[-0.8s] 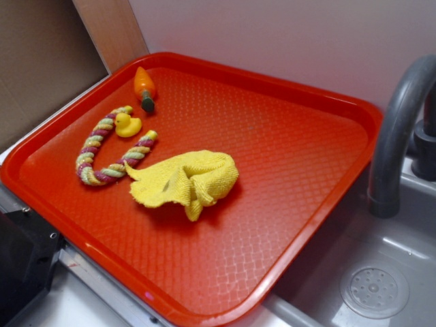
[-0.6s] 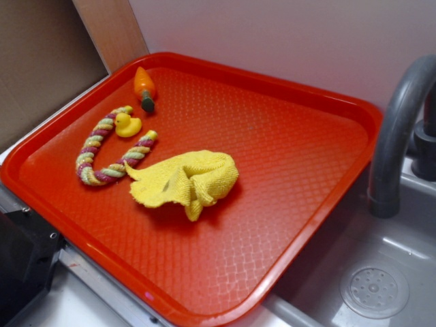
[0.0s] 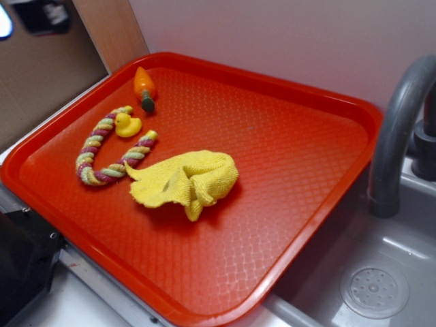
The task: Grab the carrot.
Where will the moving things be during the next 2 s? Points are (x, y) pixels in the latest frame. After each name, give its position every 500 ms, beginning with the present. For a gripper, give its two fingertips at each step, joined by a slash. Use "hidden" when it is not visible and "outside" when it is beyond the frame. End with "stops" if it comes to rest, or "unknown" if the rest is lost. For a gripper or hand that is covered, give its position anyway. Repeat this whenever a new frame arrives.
robot's right gripper: (5, 30)/(53, 26) (70, 44)/(119, 31) (94, 51)/(138, 39) (121, 87)/(162, 76) (137, 96)/(172, 88)

